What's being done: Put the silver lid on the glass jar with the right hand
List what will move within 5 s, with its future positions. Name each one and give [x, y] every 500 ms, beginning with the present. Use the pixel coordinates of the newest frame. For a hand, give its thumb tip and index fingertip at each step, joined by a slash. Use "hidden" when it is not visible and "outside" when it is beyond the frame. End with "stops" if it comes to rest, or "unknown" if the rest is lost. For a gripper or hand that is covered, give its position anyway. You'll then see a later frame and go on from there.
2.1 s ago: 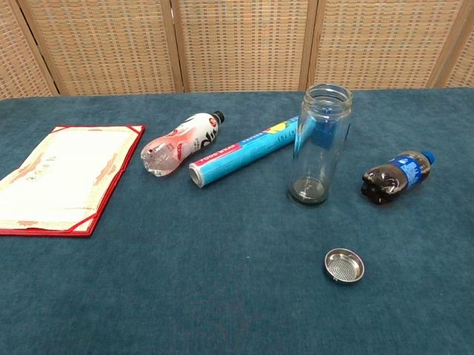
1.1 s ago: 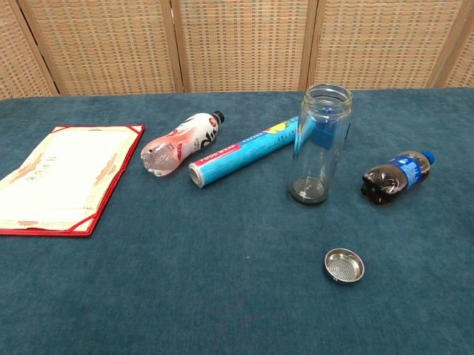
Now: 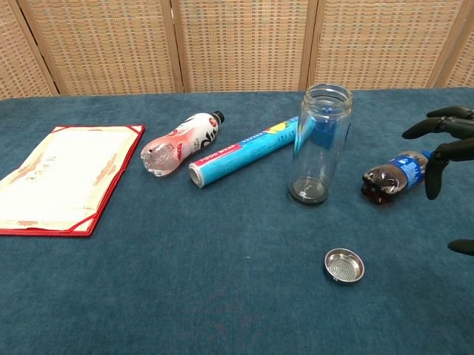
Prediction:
silver strainer lid: [344, 266] [344, 266] [344, 266] [344, 266] [344, 266] [344, 266] [344, 266] [344, 266] [342, 264] [357, 244] [399, 186]
right robot hand: [450, 246]/[432, 197] [400, 234]/[393, 212] [372, 242]/[366, 229] [355, 253]/[349, 243] [347, 256]/[342, 247] [341, 260]/[337, 252] [340, 262]/[336, 256] [339, 261]/[336, 256] [341, 259]/[338, 254] [360, 236]/[358, 232] [403, 176]/[401, 172]

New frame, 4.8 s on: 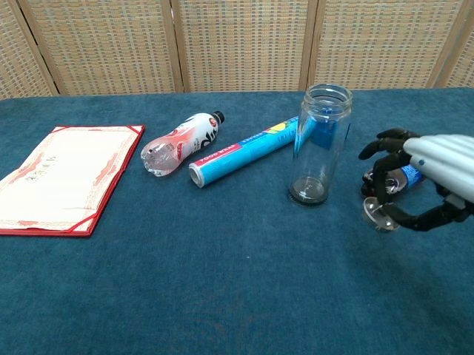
silver strainer lid: [381, 215] [420, 140] [414, 47] [335, 56] [323, 71] [328, 71] [324, 84] [327, 87] [330, 89] [327, 106] [327, 106]
right robot hand: [384, 207]/[382, 203] [424, 126]/[423, 122] [418, 27]/[416, 24] [336, 36]/[335, 33] [324, 55]/[322, 52] [328, 54]/[327, 50] [323, 70]/[322, 66] [327, 72]/[326, 69] [331, 81]/[330, 74] [339, 88]/[333, 67] [402, 76]/[404, 0]

